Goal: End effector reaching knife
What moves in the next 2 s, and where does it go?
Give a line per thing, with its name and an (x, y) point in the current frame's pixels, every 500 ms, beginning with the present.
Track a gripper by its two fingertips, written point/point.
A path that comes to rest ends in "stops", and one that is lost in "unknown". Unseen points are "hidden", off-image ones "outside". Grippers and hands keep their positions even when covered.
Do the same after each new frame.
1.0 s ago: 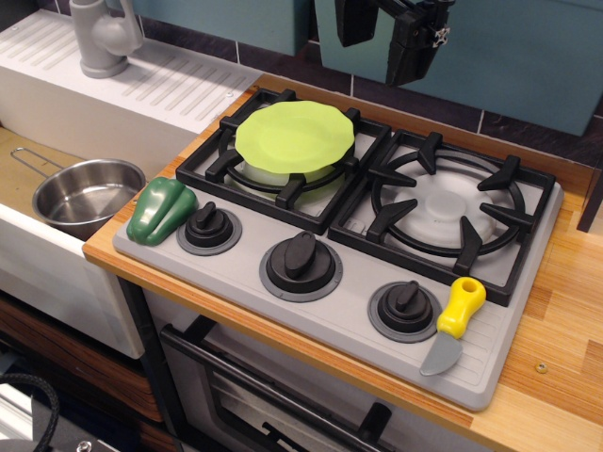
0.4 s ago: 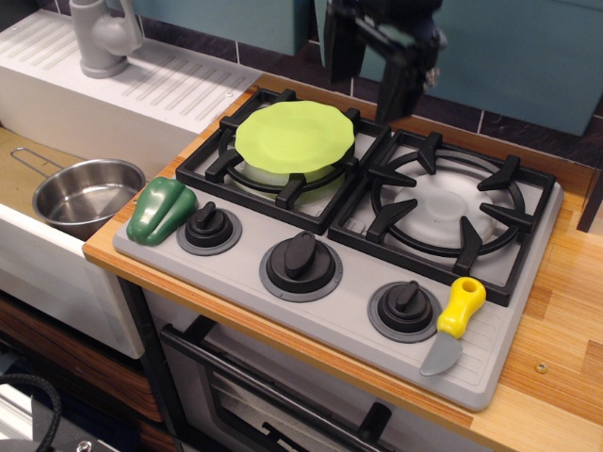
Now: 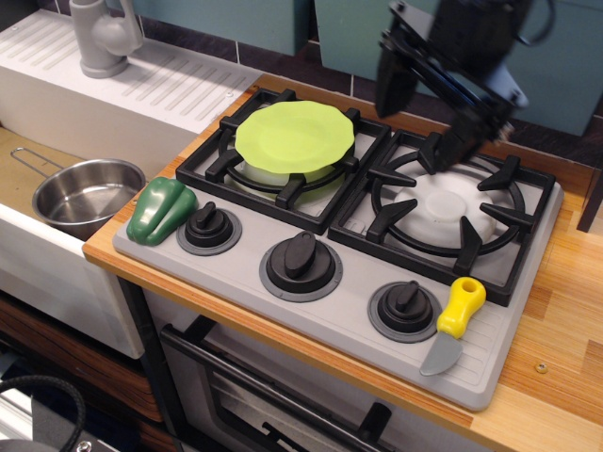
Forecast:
black robot gripper: (384, 115)/(432, 170) (392, 174)/(449, 234) (402, 222)/(463, 286) (396, 267)/(457, 332) (416, 295)/(481, 361)

